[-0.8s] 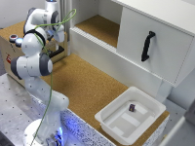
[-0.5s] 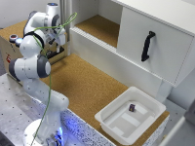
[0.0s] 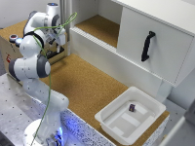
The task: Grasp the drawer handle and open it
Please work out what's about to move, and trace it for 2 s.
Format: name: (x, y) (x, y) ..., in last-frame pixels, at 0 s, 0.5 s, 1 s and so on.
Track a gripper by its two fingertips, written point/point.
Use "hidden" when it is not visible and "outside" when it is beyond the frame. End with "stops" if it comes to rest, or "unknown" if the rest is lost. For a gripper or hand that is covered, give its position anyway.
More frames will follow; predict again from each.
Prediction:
gripper: (60, 47)/(53, 42) (64, 53)/(56, 48) (67, 55)/(59, 49) (64, 54)/(56, 48) (62, 53)/(54, 48)

